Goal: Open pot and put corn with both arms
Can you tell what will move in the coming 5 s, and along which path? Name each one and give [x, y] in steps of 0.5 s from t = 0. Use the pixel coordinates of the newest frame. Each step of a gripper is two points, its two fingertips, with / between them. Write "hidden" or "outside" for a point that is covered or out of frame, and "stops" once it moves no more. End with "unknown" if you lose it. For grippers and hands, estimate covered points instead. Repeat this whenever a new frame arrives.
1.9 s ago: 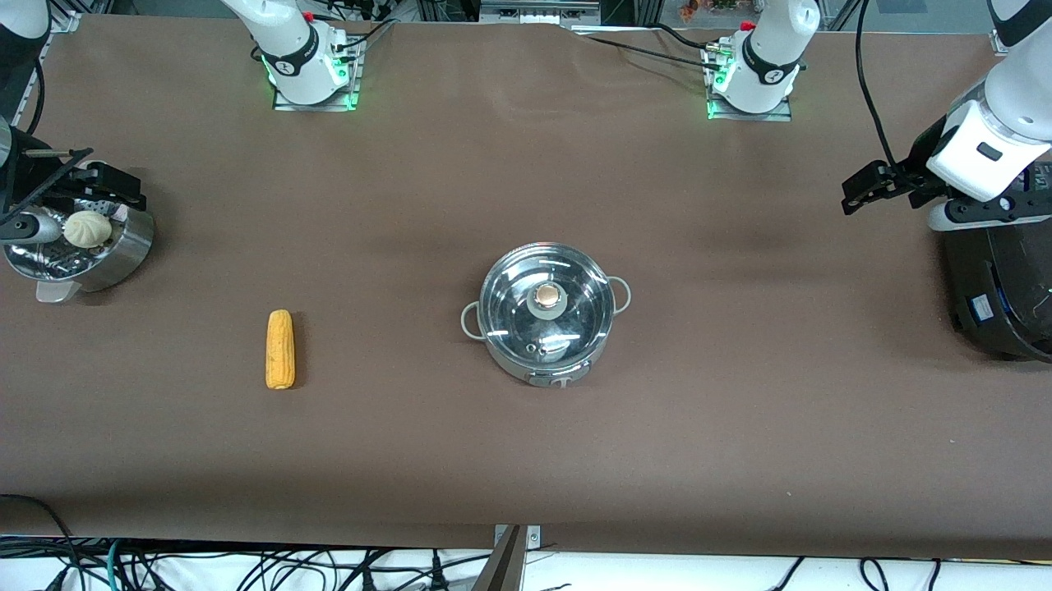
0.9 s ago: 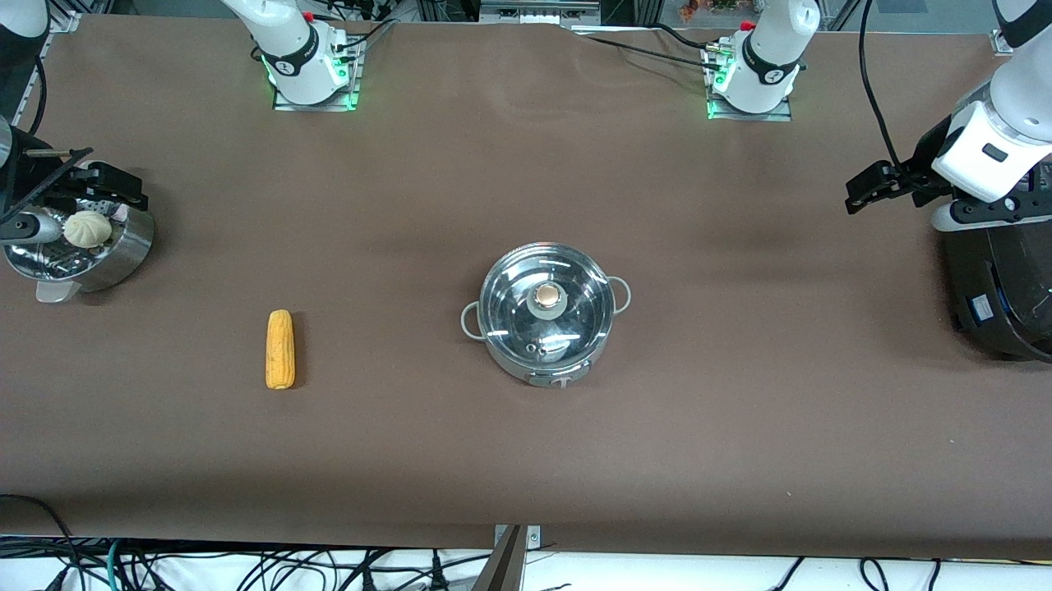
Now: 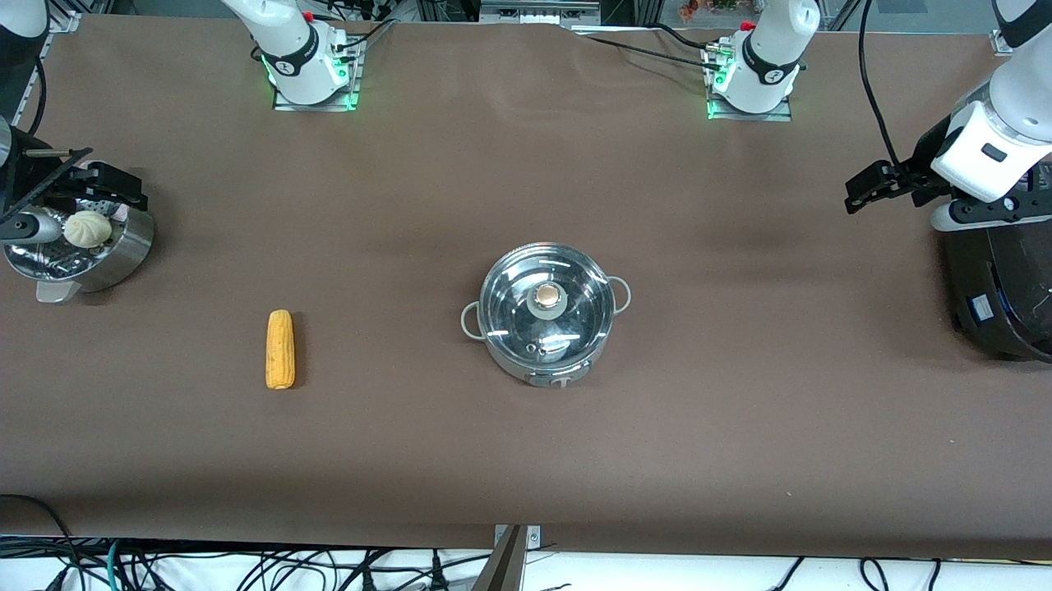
yellow corn cob: [279, 350] [279, 350] [279, 350] [279, 350] [279, 350] [279, 350] [279, 350] [279, 350] [277, 350] [261, 347] [242, 339]
robot's left gripper: [849, 207]/[912, 200] [849, 207]/[912, 200] [843, 204]/[905, 199] [758, 189]/[819, 194] [663, 224]/[719, 239] [569, 261]/[619, 282] [536, 281]/[586, 298] [524, 287]/[574, 302] [519, 287]/[567, 303] [516, 285]/[564, 300] [531, 293]/[559, 302]
robot's right gripper: [77, 208]/[142, 205] [77, 207]/[142, 205] [77, 207]/[141, 205] [74, 208]/[140, 205] [114, 252]/[173, 249] [196, 334]/[246, 328] [250, 359]/[294, 352] [258, 357]/[299, 350] [266, 355]/[287, 351] [249, 353]/[271, 350] [232, 344]/[256, 340]

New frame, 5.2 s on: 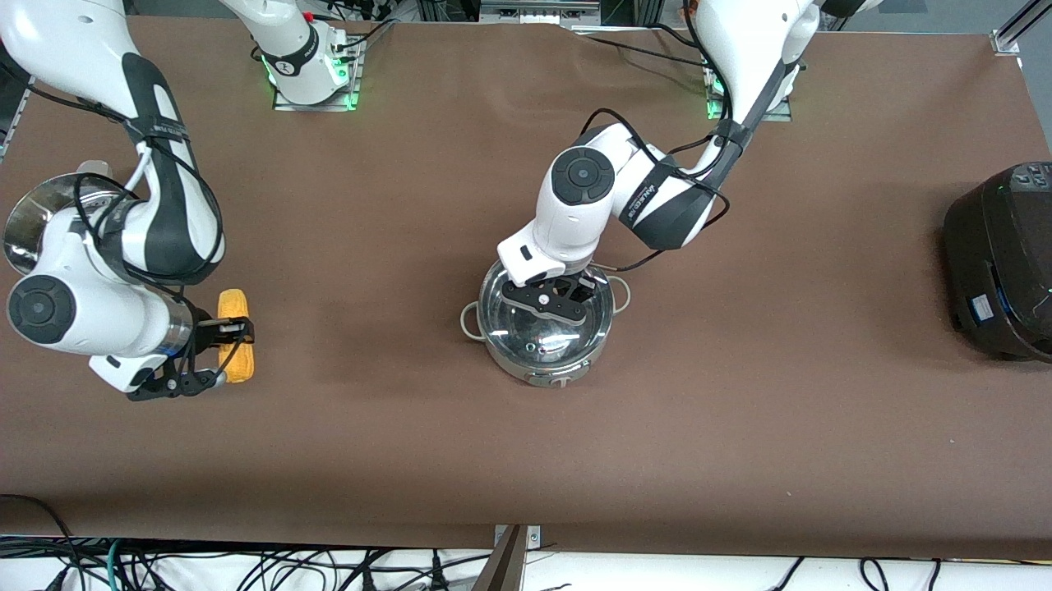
yellow corn cob: [235, 335] [221, 316] [306, 305] [441, 296] [520, 303] [543, 311] [566, 313] stops
glass pot lid with knob: [546, 304] [558, 294] [647, 275] [770, 278] [795, 297] [773, 312] stops
robot's left gripper: [533, 293]/[558, 301] [543, 271]/[569, 280] [630, 256]/[660, 263] [776, 268]/[807, 280] [795, 290]/[821, 303] [772, 303]/[795, 315] [769, 304]/[790, 315] [768, 302]/[800, 319] [781, 297]/[824, 320] [797, 258]/[849, 280] [828, 220]/[893, 232]
robot's right gripper: [224, 341]/[248, 337] [206, 322]/[231, 318] [298, 308]/[321, 306] [443, 302]/[462, 300] [515, 309]/[531, 306] [531, 315]/[549, 311] [525, 314]/[571, 303] [388, 319]/[443, 315] [240, 287]/[299, 295] [109, 243]/[171, 255] [71, 191]/[130, 205]

